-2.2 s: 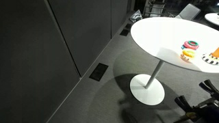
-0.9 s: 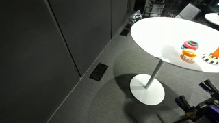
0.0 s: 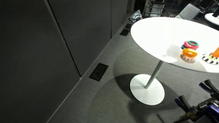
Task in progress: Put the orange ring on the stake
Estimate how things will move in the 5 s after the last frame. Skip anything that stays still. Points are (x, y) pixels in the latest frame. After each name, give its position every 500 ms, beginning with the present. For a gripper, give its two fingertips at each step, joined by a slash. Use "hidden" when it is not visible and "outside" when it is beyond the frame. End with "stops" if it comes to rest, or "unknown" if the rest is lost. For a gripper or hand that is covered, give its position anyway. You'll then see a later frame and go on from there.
gripper: (214, 17)/(199, 19) (211, 20)/(197, 21) (204, 25)/(190, 26) (201, 33)/(188, 34) (205, 43)/(191, 43) (206, 48)/(192, 49) (203, 51)/(190, 53) (201, 53)/(188, 54) (199, 53)/(186, 54) stops

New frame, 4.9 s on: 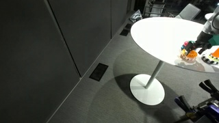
orange ring: (190, 53) (190, 54) (189, 53) (188, 52) (188, 50) (190, 44) (196, 36) (208, 27) (218, 20) hidden hidden
gripper: (199, 54)/(186, 55) (199, 54)/(186, 55) (197, 54)/(186, 55) (195, 53)/(186, 54) (194, 51)/(185, 52) (194, 45)/(186, 46) (201, 37)/(192, 38) (218, 26)/(207, 27) outside outside outside

